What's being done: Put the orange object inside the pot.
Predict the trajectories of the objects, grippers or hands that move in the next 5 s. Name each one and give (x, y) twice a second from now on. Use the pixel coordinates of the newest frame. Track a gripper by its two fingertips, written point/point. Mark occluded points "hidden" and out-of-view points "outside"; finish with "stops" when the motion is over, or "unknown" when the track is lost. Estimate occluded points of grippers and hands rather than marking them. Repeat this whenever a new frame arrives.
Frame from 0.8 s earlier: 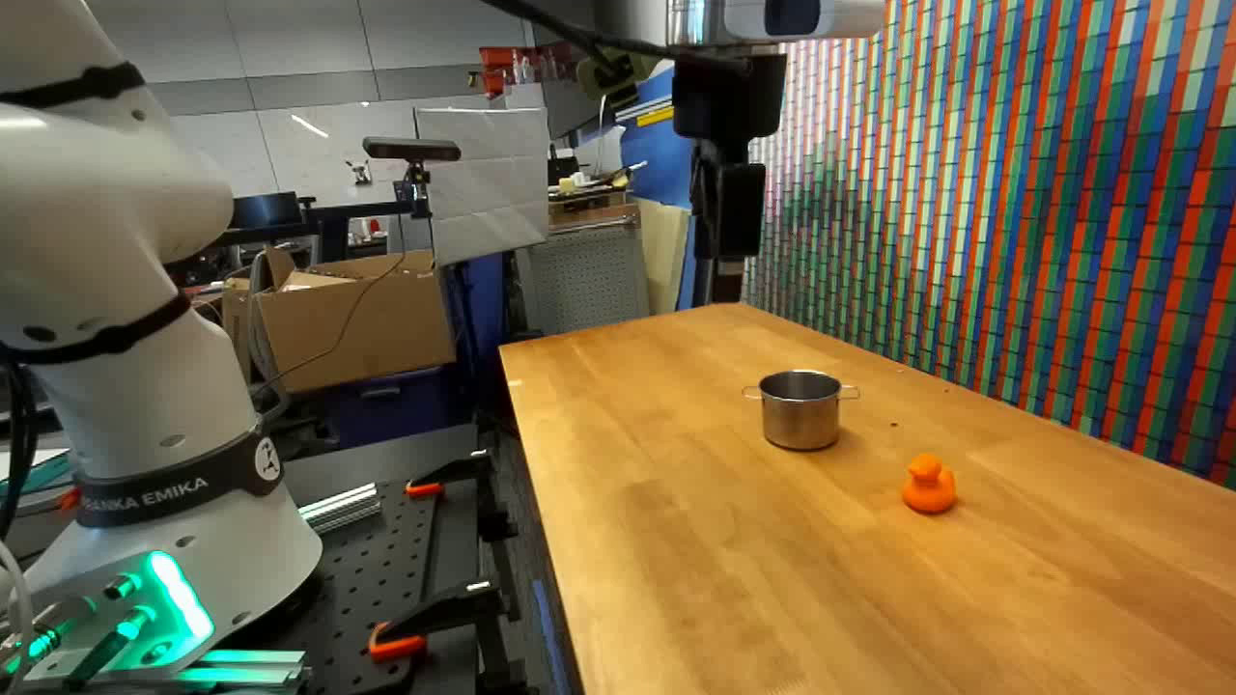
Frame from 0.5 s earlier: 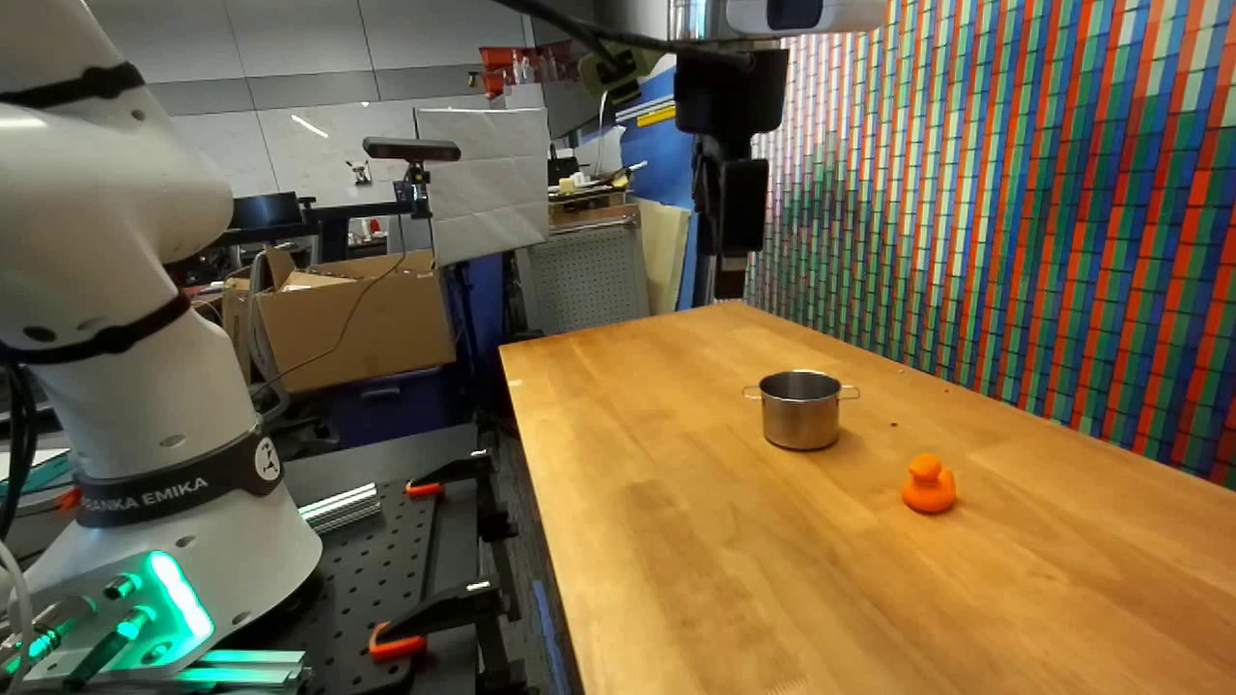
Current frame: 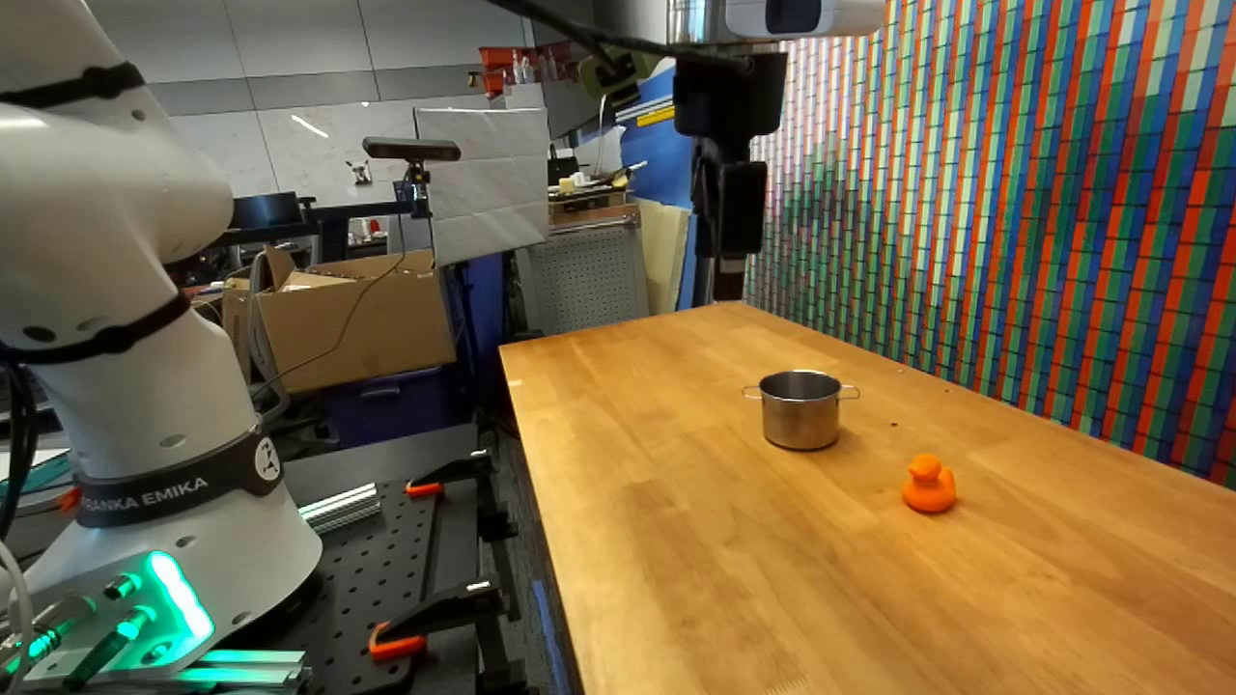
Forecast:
orange rubber duck: (929, 485) (929, 485) (929, 485) (929, 485) (929, 485) (933, 490) (938, 462) (933, 366) (864, 330) hidden hidden
gripper: (727, 300)/(707, 261) (825, 285)/(783, 257) (952, 350)/(882, 322) (981, 442)/(906, 404) (960, 493)/(889, 450) (945, 519)/(907, 493) (940, 500)/(909, 479) (944, 393)/(913, 379) (871, 352)/(847, 338) (799, 369)/(781, 353) (780, 381)/(763, 365)

